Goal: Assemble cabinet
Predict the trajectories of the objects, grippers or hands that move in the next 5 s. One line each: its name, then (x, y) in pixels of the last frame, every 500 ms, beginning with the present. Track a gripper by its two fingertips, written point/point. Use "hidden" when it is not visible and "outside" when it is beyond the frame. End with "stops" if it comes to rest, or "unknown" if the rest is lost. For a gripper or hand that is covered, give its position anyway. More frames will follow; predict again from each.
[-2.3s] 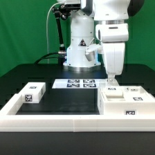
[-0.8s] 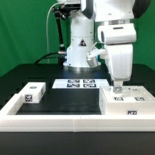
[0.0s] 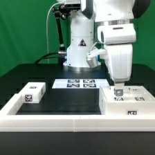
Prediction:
gripper: (118, 95)/(114, 86) (112, 77)/(114, 71) (110, 78)/(116, 72) (101, 80)/(122, 76) (100, 81)/(126, 77) (104, 82)/(133, 80) (105, 84)/(134, 83) (108, 90)/(136, 90) (107, 91)/(135, 91) (108, 98)/(135, 97) (107, 98)/(135, 97)

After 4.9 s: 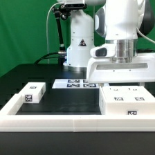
white cabinet body: (127, 101) (127, 101) (127, 101) (127, 101) (126, 101) (125, 100) (126, 98) (126, 96) (128, 93) (129, 91) (130, 88)
white cabinet door: (117, 94) (117, 94) (117, 94) (117, 94) (115, 94) (115, 93) (115, 91) (116, 89) (118, 87) (119, 85) (121, 83)
gripper: (108, 98)/(135, 97) (107, 99)/(135, 98) (104, 100)/(132, 99) (111, 100)/(125, 99) (115, 100)/(122, 100) (115, 97)/(122, 97) (116, 89)/(123, 88) (115, 88)/(123, 88) (120, 74)/(128, 73) (119, 76)/(127, 76) (122, 65)/(129, 64)

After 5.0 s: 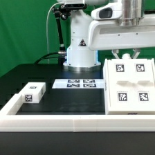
white cabinet body: (130, 88) (130, 88) (131, 86) (131, 89) (131, 91) stops
white cabinet door: (121, 83) (121, 83) (120, 84) (121, 91) (121, 95) stops
gripper: (122, 65)/(129, 64) (122, 65)/(129, 64) (125, 61)/(132, 61) (125, 61)/(131, 61) (125, 61)/(131, 60) (115, 61)/(141, 60) (109, 63)/(139, 60) (68, 69)/(96, 67) (59, 70)/(86, 68) (53, 71)/(80, 69) (27, 79)/(54, 77)

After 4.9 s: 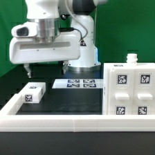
white cabinet top block: (33, 93) (33, 93) (33, 93) (33, 93) (33, 93) (42, 84) (62, 65) (89, 44) (100, 38) (106, 35) (121, 37)
gripper: (30, 78)/(57, 75) (21, 83)/(47, 81) (19, 87)/(45, 85) (18, 90)/(44, 89) (22, 90)/(40, 89) (27, 86)/(45, 85) (50, 61)/(69, 60) (76, 40)/(97, 39) (84, 36)/(105, 35) (94, 30)/(115, 29) (112, 25)/(135, 23)

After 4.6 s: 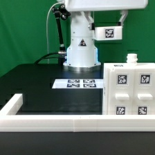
white cabinet door: (121, 95) (121, 95) (121, 95) (121, 95) (121, 95) (123, 94) (124, 95) stops
white cabinet top block: (108, 33) (125, 37) (132, 42) (133, 43) (134, 48) (136, 54) (137, 54) (137, 54) (136, 54) (136, 54) (134, 54)
gripper: (97, 28)/(119, 27) (115, 28)/(139, 26) (117, 38)/(141, 36) (118, 39)/(141, 38) (119, 44)/(143, 42) (121, 49)/(145, 48) (123, 49)/(147, 48) (123, 49)/(147, 48) (122, 49)/(147, 48) (123, 49)/(149, 48) (125, 48)/(148, 49)

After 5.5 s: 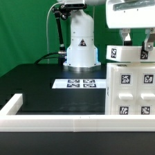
gripper: (129, 49)/(145, 50) (134, 47)/(141, 50) (138, 46)/(142, 49) (140, 35)/(146, 36) (136, 37)/outside (131, 38)/outside (128, 40)/outside (128, 41)/outside (133, 44)/(154, 39) (135, 50)/(146, 45) (134, 55)/(143, 50)

